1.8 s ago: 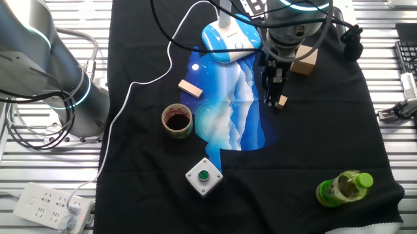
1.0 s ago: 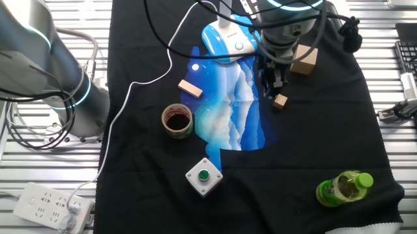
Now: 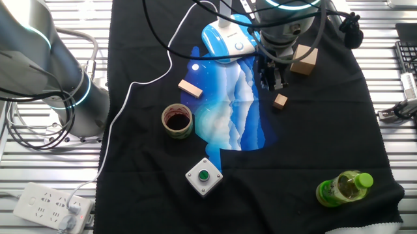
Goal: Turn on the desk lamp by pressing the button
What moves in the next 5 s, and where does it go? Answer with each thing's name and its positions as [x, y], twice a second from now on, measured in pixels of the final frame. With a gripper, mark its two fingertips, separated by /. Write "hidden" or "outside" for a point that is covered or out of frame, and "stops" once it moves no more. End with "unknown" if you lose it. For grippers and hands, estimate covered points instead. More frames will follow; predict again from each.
gripper: [266, 85]/[266, 85] [265, 80]/[265, 80] [265, 73]/[265, 73] [264, 71]/[264, 71] stops

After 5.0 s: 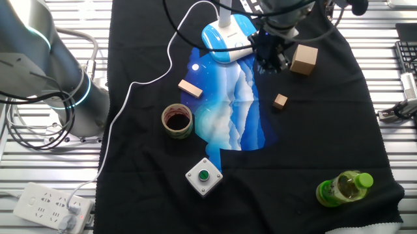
gripper: [263, 70]/[263, 70] [263, 63]/[263, 63] [261, 57]/[261, 57] [258, 54]/[258, 54] [256, 51]/[256, 51] [253, 50]/[253, 50] [250, 48]/[250, 48] [248, 47]/[248, 47] [246, 46]/[246, 46] stops

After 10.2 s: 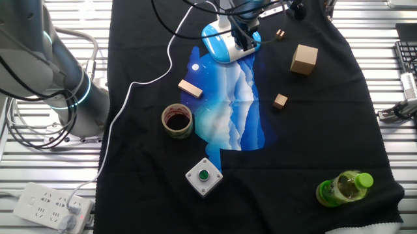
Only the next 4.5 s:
gripper: [238, 47]/[238, 47] [239, 47]/[239, 47] [239, 48]/[239, 48] [240, 44]/[240, 44] [240, 41]/[240, 41] [243, 43]/[243, 43] [245, 48]/[245, 48] [242, 57]/[242, 57] [241, 71]/[241, 71] [241, 74]/[241, 74]

